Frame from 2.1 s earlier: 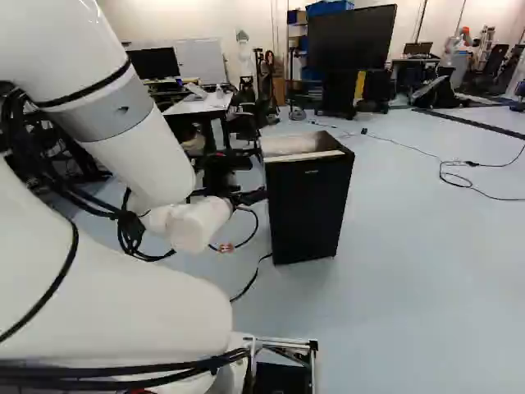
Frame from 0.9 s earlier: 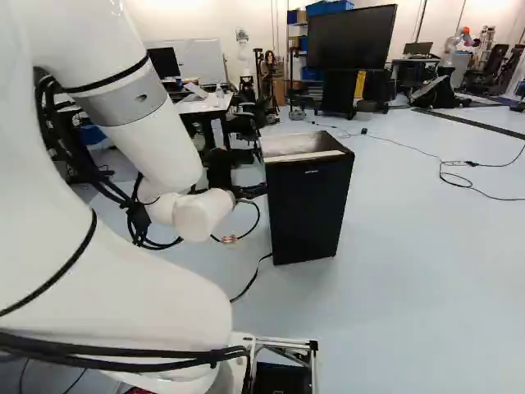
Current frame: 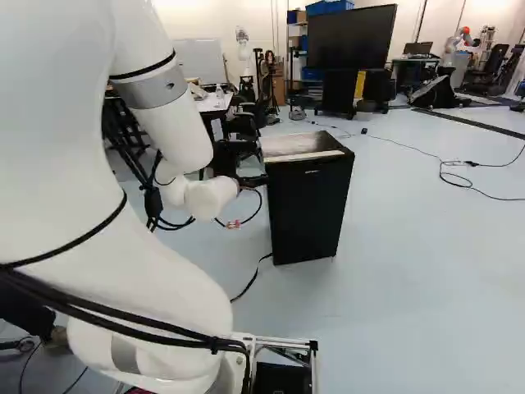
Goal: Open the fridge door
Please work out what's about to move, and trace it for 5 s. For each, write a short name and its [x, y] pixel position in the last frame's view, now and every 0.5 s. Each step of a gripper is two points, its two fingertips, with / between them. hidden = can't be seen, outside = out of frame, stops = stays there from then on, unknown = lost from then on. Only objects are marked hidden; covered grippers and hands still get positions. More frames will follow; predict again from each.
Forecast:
robot's right gripper: [231, 176]/[264, 176] [228, 172]/[260, 172] [229, 167]/[260, 169] [232, 168]/[261, 172] [242, 174]/[268, 180] [251, 178]/[275, 188] [253, 175]/[276, 186] [255, 173]/[278, 185] [259, 172]/[281, 185] stops

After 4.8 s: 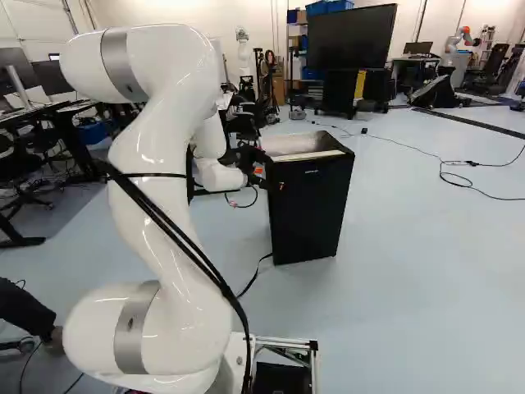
black mini fridge door: [308, 210] [308, 210] [308, 210] [308, 210] [308, 210] [308, 210] [309, 212] [313, 218] [316, 223] [320, 227] [327, 230]
robot's right gripper: [262, 172]/[283, 185] [263, 172]/[284, 185] [264, 174]/[285, 188] [265, 174]/[285, 189] [264, 172]/[284, 187] [267, 174]/[286, 190] [269, 177]/[287, 194] [275, 193]/[288, 215] [276, 203]/[287, 228] [287, 200]/[297, 226] [308, 202]/[316, 232]

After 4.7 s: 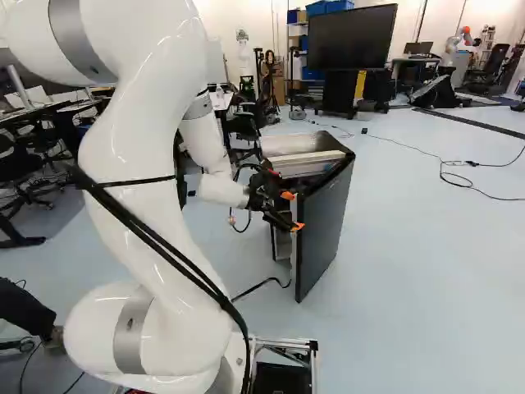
black mini fridge door: [322, 228] [331, 231] [341, 234] [348, 236] [349, 236] [349, 236] [358, 236] [366, 235] [375, 233] stops
robot's right gripper: [295, 200]/[305, 228] [315, 204]/[322, 235] [327, 207]/[332, 241] [330, 205]/[336, 238] [342, 197]/[350, 229] [356, 195]/[364, 227] [370, 205]/[373, 239] [387, 207]/[388, 242] [406, 209]/[405, 245] [399, 211]/[400, 247] [381, 206]/[389, 241]

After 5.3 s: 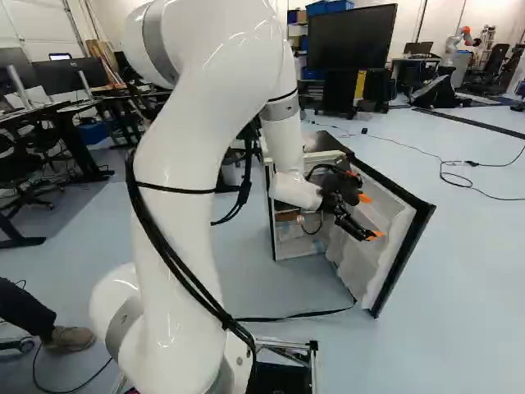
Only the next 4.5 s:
robot's right gripper: [369, 202]/[381, 236] [348, 197]/[366, 226] [329, 193]/[352, 218] [326, 192]/[349, 216] [314, 187]/[340, 209] [293, 182]/[322, 198] [264, 180]/[296, 190] [242, 183]/[277, 188] [229, 187]/[265, 188] [226, 188]/[262, 189]

